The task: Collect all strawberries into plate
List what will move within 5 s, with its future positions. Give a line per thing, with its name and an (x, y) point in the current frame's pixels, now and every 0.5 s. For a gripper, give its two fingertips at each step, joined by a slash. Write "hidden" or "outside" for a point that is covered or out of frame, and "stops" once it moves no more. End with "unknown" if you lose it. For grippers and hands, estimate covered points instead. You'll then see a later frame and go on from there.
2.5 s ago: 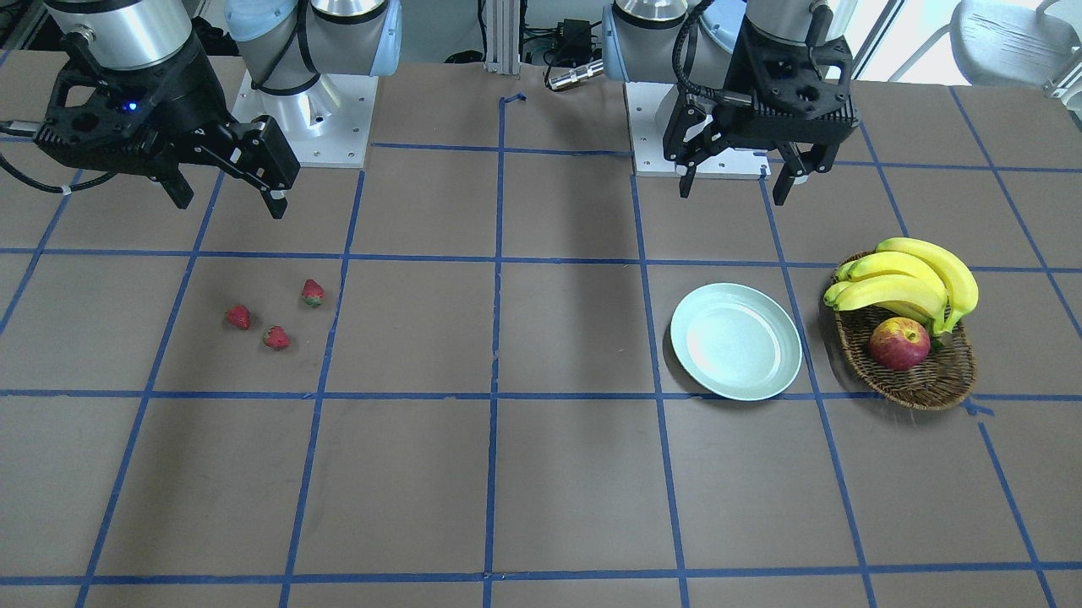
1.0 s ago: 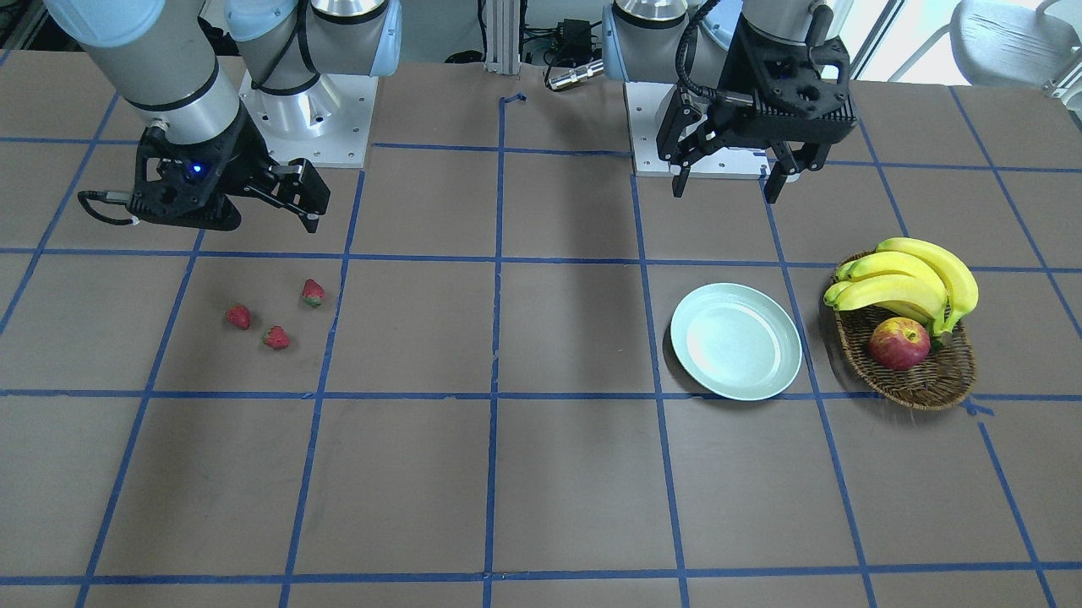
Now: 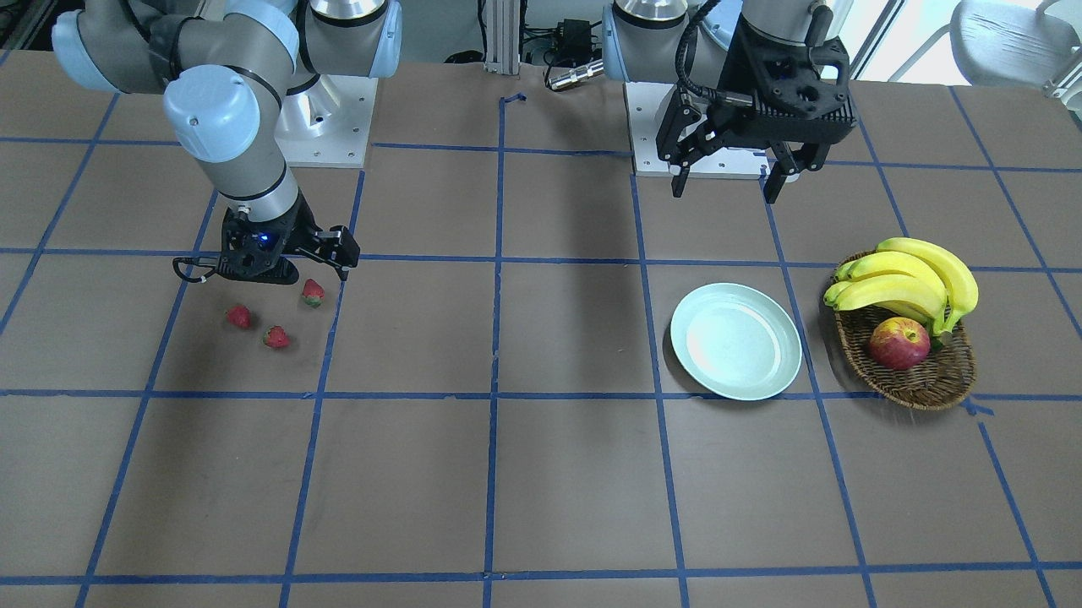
red strawberry: (313, 292) (313, 292) (317, 295) (323, 299) (329, 304) (406, 309) (527, 316) (536, 337) (538, 346) stops
robot's right gripper: (340, 284)/(281, 279) (336, 290)/(282, 285) (333, 290)/(300, 287) (324, 293)/(306, 291) (327, 300)/(309, 299) (417, 300)/(399, 299) (532, 314)/(515, 313) (561, 321)/(540, 320) (570, 320)/(515, 317) (485, 338)/(425, 335) (385, 331)/(323, 337)

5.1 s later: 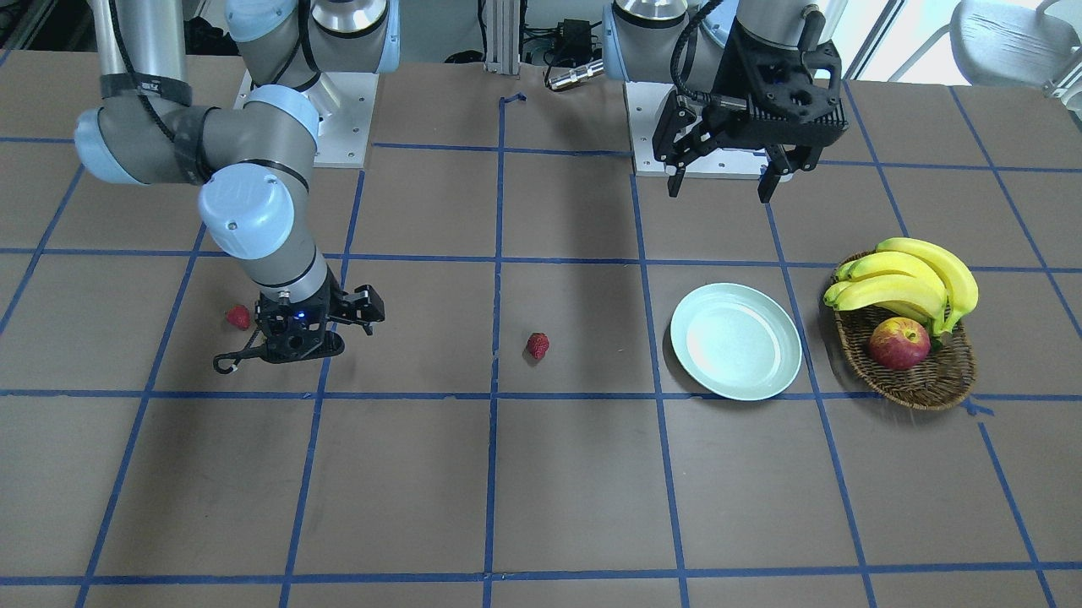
red strawberry: hidden hidden hidden hidden hidden hidden (358, 324) (382, 319) (416, 312) (450, 304) (514, 313)
robot's left gripper: (759, 198)/(677, 193) (736, 228)/(655, 227) (714, 267)/(636, 269) (660, 318)/(589, 321) (618, 345)/(554, 351) (582, 351)/(525, 358) (566, 349)/(515, 355) (552, 344)/(530, 347) (571, 345)/(551, 346) (673, 348)/(652, 348) (733, 342)/(713, 340)
robot's right gripper: (373, 329)/(311, 338) (330, 316)/(269, 332) (317, 318)/(259, 336) (311, 327)/(257, 345) (292, 334)/(269, 342) (298, 336)/(276, 342) (358, 328)/(336, 329) (391, 319)/(370, 318) (411, 315)/(390, 313) (484, 306)/(464, 303) (560, 316)/(541, 312)

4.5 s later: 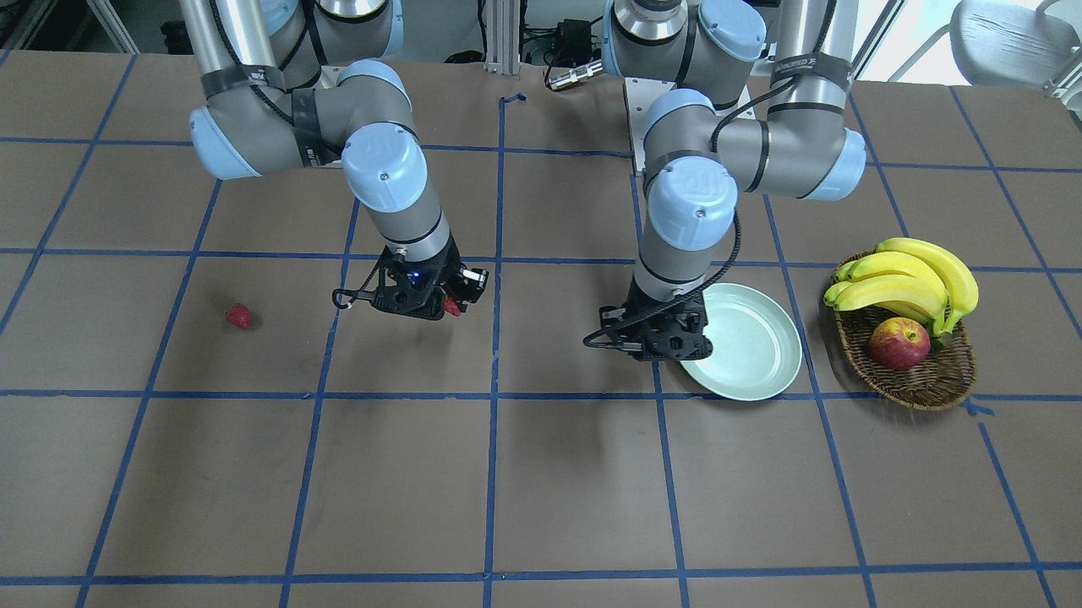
red strawberry: (451, 304) (517, 313) (560, 321) (560, 325) (560, 328) (560, 328) (560, 328) (562, 331) (571, 338) (643, 342) (716, 345)
red strawberry: (238, 316) (238, 316) (238, 316) (238, 316) (238, 316) (238, 316) (238, 316) (239, 317) (247, 321) (363, 320) (479, 320)
robot's left gripper: (678, 348)/(657, 348) (734, 342)/(714, 340) (755, 344)/(712, 340) (766, 352)/(706, 351) (693, 342)/(633, 350) (606, 328)/(554, 349) (581, 322)/(532, 345) (568, 330)/(544, 341) (578, 336)/(560, 341) (680, 352)/(660, 354) (770, 355)/(750, 353)
robot's right gripper: (489, 306)/(469, 303) (562, 317)/(543, 312) (570, 321)/(542, 314) (517, 323)/(458, 315) (401, 308)/(340, 305) (302, 305)/(241, 309) (265, 304)/(209, 310) (260, 311)/(237, 314) (263, 317)/(243, 318) (370, 317)/(350, 315) (508, 312)/(489, 309)

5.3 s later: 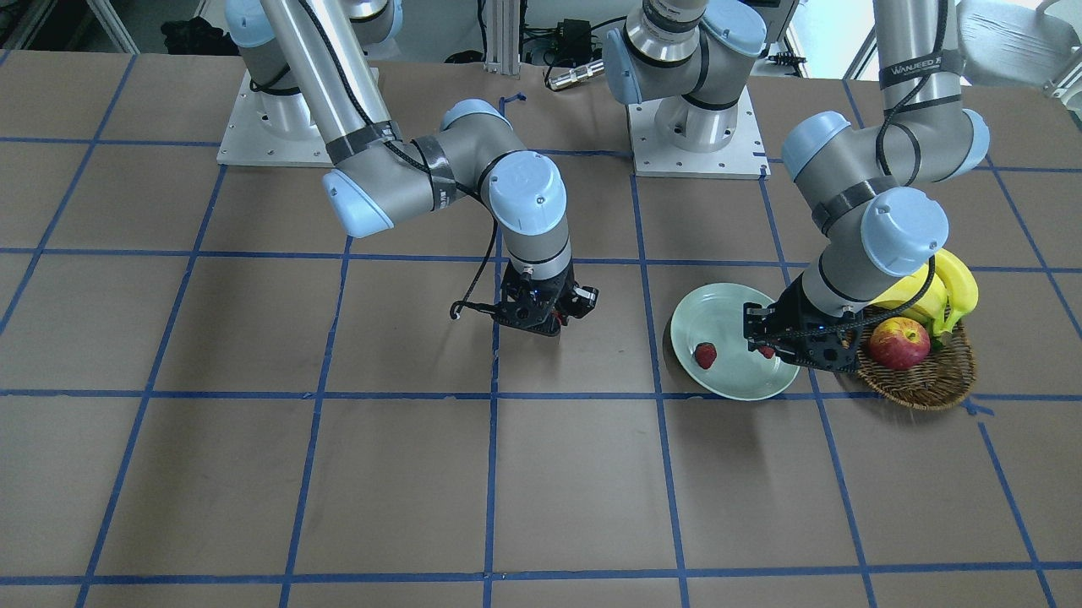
red strawberry: (766, 348) (729, 308) (731, 304) (732, 304) (732, 304) (732, 304) (732, 304) (732, 304) (732, 304) hidden hidden
red strawberry: (560, 319) (558, 327) (558, 328) (560, 328) (562, 328) (563, 327) (570, 326) (598, 333) (635, 340) (690, 345) (737, 348)
robot's left gripper: (772, 350)/(751, 346) (798, 354)/(751, 346) (807, 355)/(745, 346) (703, 340)/(643, 335) (609, 329)/(557, 332) (584, 329)/(537, 336) (573, 328)/(545, 332) (579, 332)/(560, 333) (677, 342)/(655, 341) (767, 345)/(746, 342) (755, 342)/(725, 336)
robot's right gripper: (564, 317)/(546, 313) (578, 320)/(539, 312) (499, 308)/(435, 299) (381, 252)/(305, 246) (332, 188)/(241, 185) (320, 184)/(222, 183) (274, 192)/(174, 185) (270, 173)/(172, 166) (276, 168)/(181, 160) stops

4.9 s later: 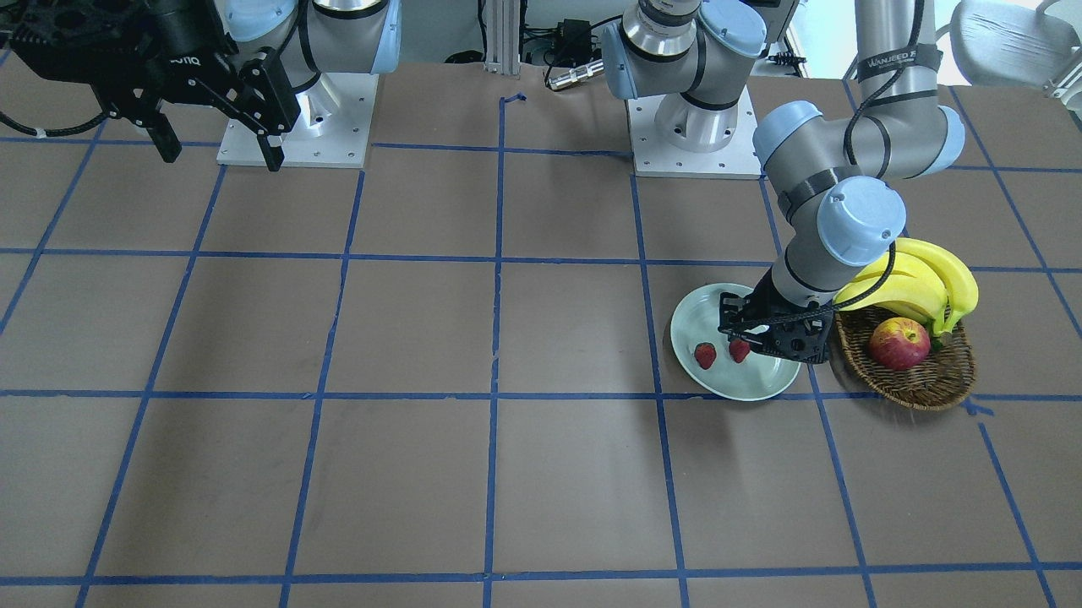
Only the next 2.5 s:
red strawberry: (739, 350) (723, 335) (708, 321) (697, 311) stops
robot's left gripper: (755, 341)/(730, 337) (782, 332)/(721, 321) (805, 260)/(729, 251) (756, 206)/(672, 200) (772, 199)/(686, 194) (800, 199)/(715, 199)

